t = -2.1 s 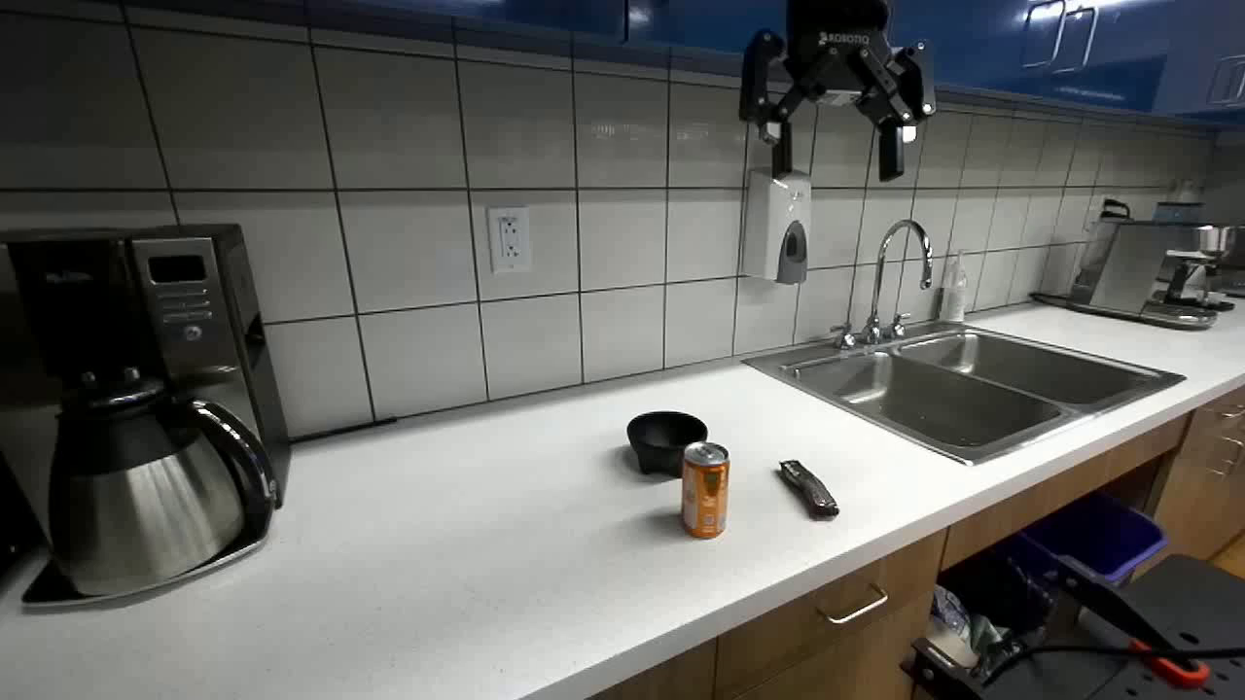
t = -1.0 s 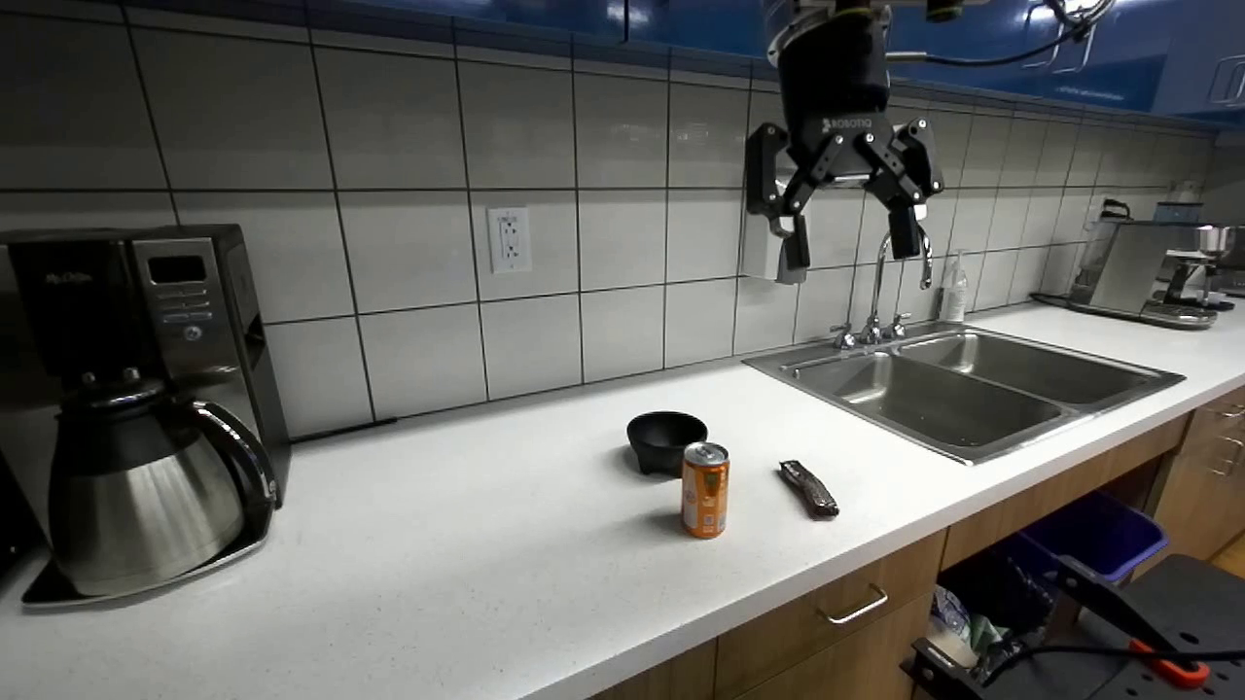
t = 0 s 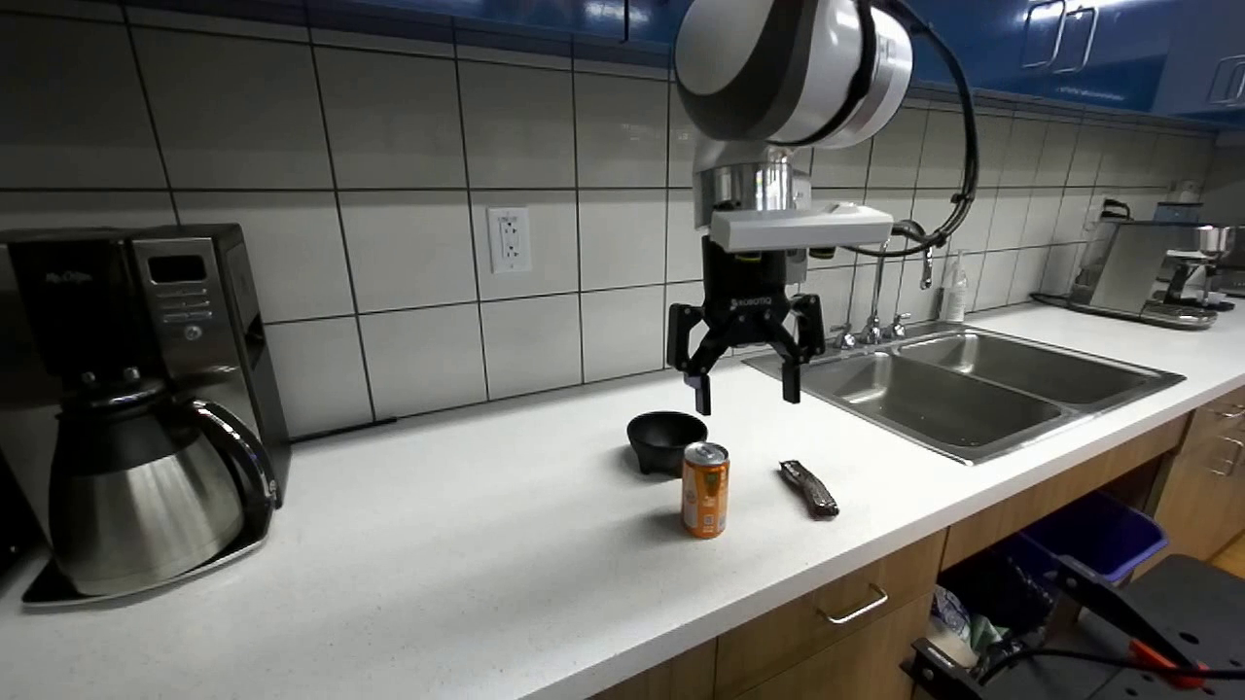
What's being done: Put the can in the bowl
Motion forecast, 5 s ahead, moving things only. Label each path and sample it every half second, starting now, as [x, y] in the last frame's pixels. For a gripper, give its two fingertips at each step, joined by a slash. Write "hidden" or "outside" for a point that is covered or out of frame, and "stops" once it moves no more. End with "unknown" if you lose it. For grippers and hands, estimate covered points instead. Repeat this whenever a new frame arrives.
orange soda can: [704, 490] [704, 490] [704, 490] [704, 490] [704, 490] [704, 490] [704, 490] [704, 490] [705, 490] [706, 486] [706, 453]
gripper: [786, 400]/[707, 413] [765, 422]/[696, 435] [755, 436]/[690, 449] [738, 442]/[672, 456] [735, 449]/[671, 463] [733, 465]/[669, 480] [731, 474]/[667, 491] [731, 475]/[668, 492] [732, 479]/[671, 496] [726, 488]/[682, 500] [725, 450]/[683, 460]

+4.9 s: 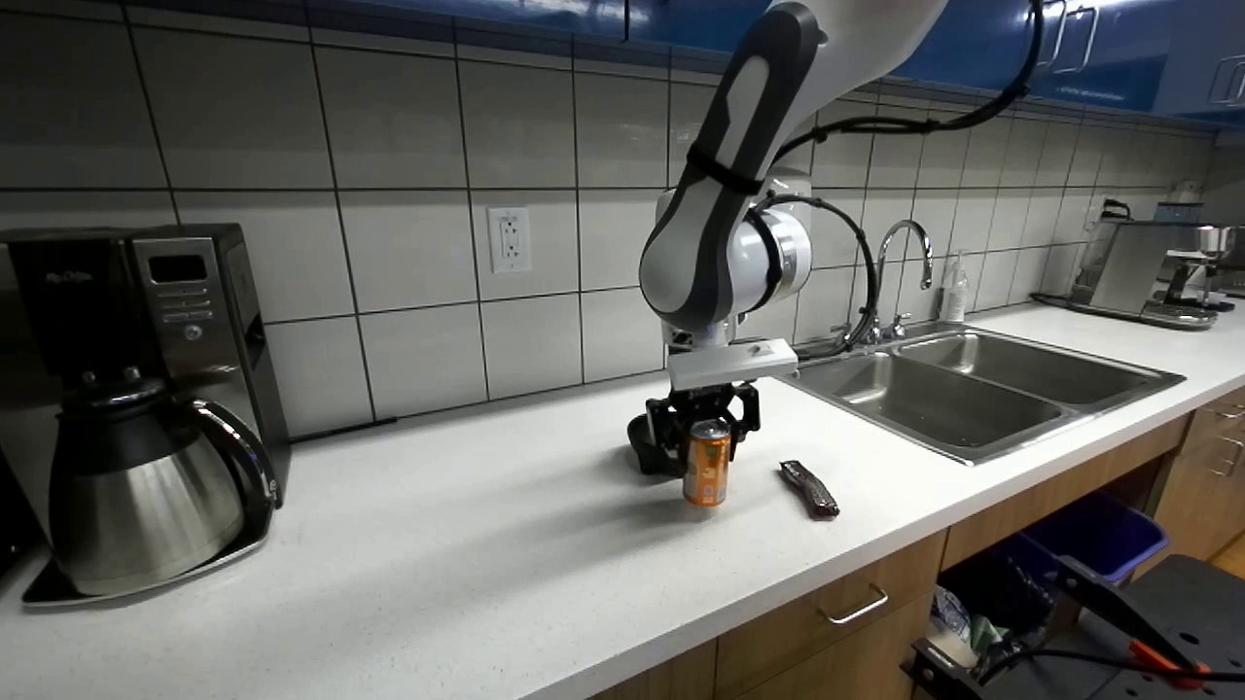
orange soda can: [706, 463] [704, 392] [696, 387] [691, 398] [689, 400] [685, 406] [680, 413] [675, 420] [672, 427] stops
gripper: [726, 461]/[684, 472] [723, 391]/[682, 397] [719, 388]/[678, 392] [711, 398]/[671, 402] [710, 401]/[671, 405] [701, 410]/[660, 414] [696, 424]/[656, 428] [695, 427]/[655, 431] [708, 428]/[651, 435] [702, 407]/[645, 414] [716, 381]/[654, 386]

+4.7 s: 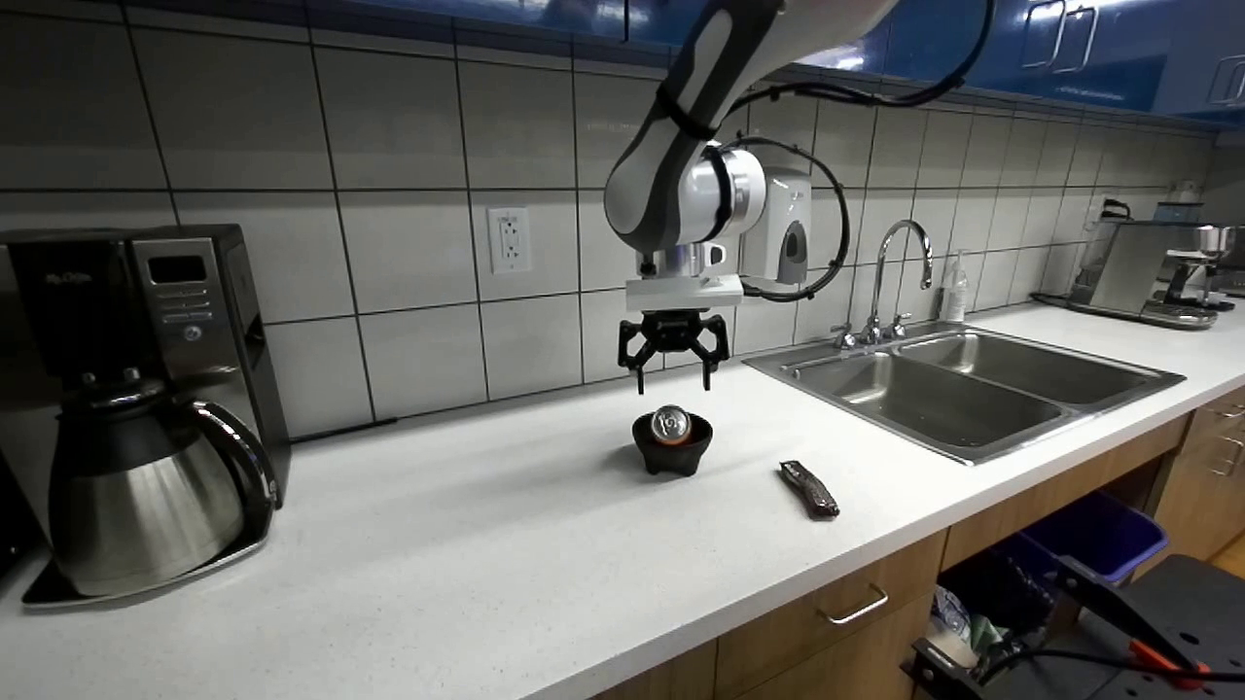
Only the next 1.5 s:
gripper: [704, 387]/[644, 393] [736, 389]/[670, 394] [798, 408]/[726, 412] unknown

